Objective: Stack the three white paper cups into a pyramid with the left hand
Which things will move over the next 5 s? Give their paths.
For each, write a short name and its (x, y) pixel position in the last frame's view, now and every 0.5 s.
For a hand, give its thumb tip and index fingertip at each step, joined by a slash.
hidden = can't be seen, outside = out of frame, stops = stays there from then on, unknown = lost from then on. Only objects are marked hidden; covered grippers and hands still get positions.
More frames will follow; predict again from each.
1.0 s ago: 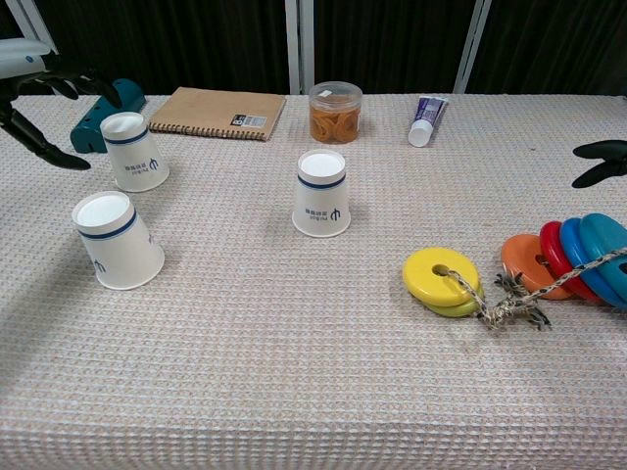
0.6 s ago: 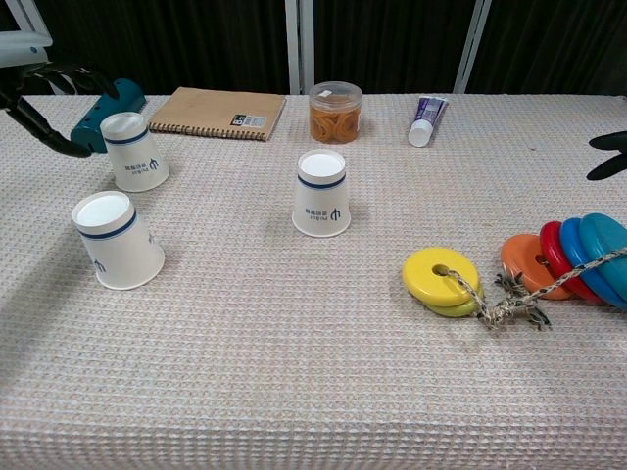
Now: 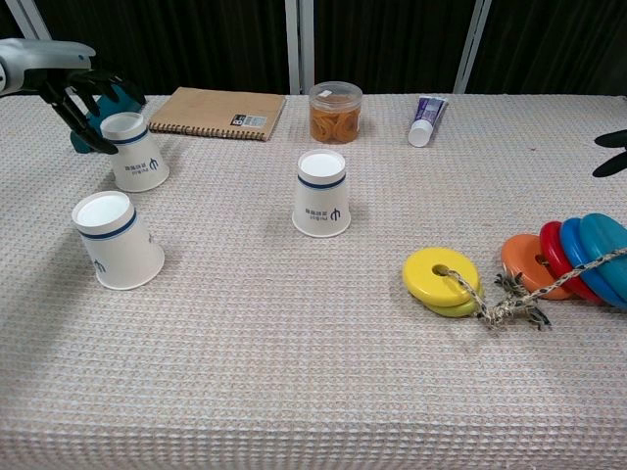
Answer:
white paper cup: (135, 153) (137, 149) (197, 169) (243, 183) (261, 193) stops
white paper cup: (118, 242) (118, 242) (118, 242) (118, 242) (118, 242) (118, 242) (118, 242) (118, 242) (118, 242) (117, 241) (130, 217)
left robot hand: (116, 151)/(144, 103) (126, 148)/(141, 109) (181, 169)/(208, 124) (232, 184)/(256, 139) (252, 195)/(276, 150) (253, 201)/(279, 153) (228, 200)/(266, 144) (142, 190)/(189, 124) (67, 236)/(126, 169) (97, 241)/(145, 194) (111, 217)/(148, 179)
right robot hand: (594, 174)/(596, 141) (607, 164)/(611, 130) outside outside outside outside outside outside outside outside outside

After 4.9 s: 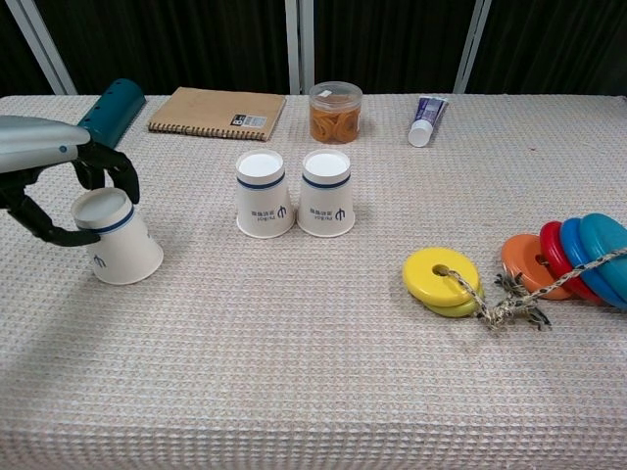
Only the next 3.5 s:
white paper cup: (117, 237) (182, 136) (285, 117) (291, 130) stops
left robot hand: (98, 238)/(135, 201) (163, 133)/(200, 94) (273, 107)/(310, 75) (286, 121)/(317, 90) (282, 123)/(317, 88) (274, 130)/(322, 75) (161, 86)/(203, 29) outside

